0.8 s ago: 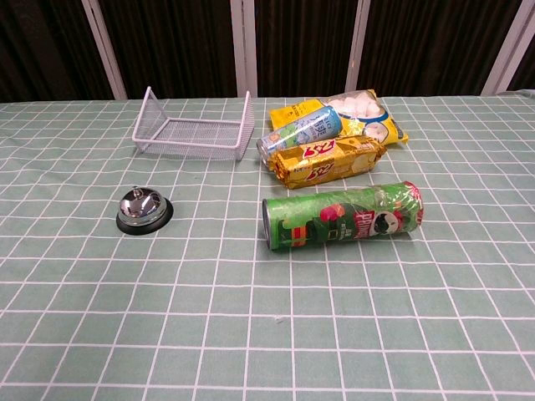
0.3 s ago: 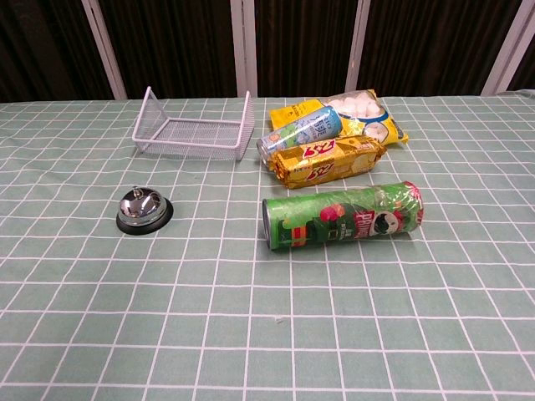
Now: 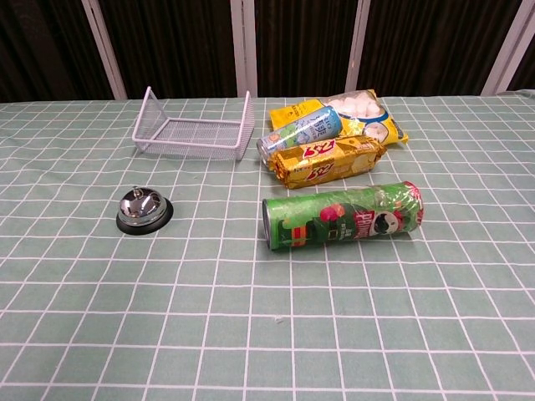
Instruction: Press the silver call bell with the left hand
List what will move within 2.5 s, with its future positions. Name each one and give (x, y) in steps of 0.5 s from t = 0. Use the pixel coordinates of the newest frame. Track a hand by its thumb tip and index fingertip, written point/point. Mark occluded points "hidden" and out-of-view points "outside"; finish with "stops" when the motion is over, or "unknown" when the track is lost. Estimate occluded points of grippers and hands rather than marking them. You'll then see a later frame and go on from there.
left hand: outside outside (85, 195)/(135, 162) (107, 209)/(153, 177) (88, 188)/(133, 138) (53, 176)/(96, 96)

